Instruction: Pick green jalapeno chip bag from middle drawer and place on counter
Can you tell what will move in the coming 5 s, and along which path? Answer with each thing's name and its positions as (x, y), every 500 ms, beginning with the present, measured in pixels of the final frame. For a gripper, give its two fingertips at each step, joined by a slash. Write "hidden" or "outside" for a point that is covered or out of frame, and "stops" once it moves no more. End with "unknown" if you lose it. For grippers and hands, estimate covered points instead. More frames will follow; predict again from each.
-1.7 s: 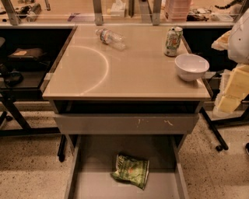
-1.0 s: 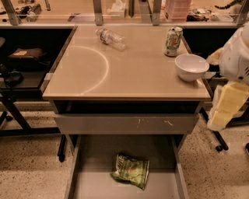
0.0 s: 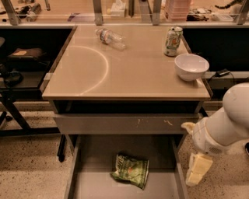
robot gripper: (182, 126)/(189, 183) (177, 133)/(184, 188) (169, 141)/(174, 192) (158, 149)/(161, 195) (148, 157)/(149, 197) (140, 156)/(141, 196) (137, 155)/(136, 194) (135, 156)/(132, 191) (134, 159)/(131, 187) (133, 161)/(130, 183) (132, 164)/(129, 181)

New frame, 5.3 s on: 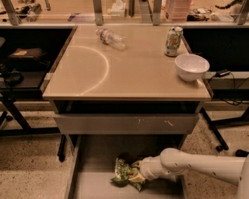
green jalapeno chip bag: (128, 173) (134, 172) (142, 164) (148, 155) (151, 146) (149, 141) (138, 125) (127, 103) (126, 97) (126, 80) (126, 62)
robot gripper: (132, 165)/(129, 180) (136, 164)/(134, 177) (145, 156)/(143, 170) (151, 147)/(149, 161) (154, 137)/(153, 152) (151, 132)/(150, 148) (140, 113)/(141, 132) (127, 88)/(130, 109) (126, 82)/(130, 103) (127, 67)/(129, 86) (128, 51)/(128, 69)

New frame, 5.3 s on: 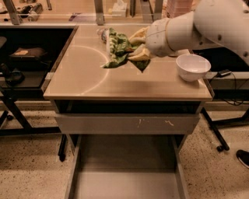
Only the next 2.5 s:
green jalapeno chip bag: (126, 50) (119, 54) (117, 57) (118, 60) stops
robot gripper: (129, 41)/(128, 58) (122, 44)/(121, 60) (120, 47)/(118, 62) (121, 51)/(117, 64) stops

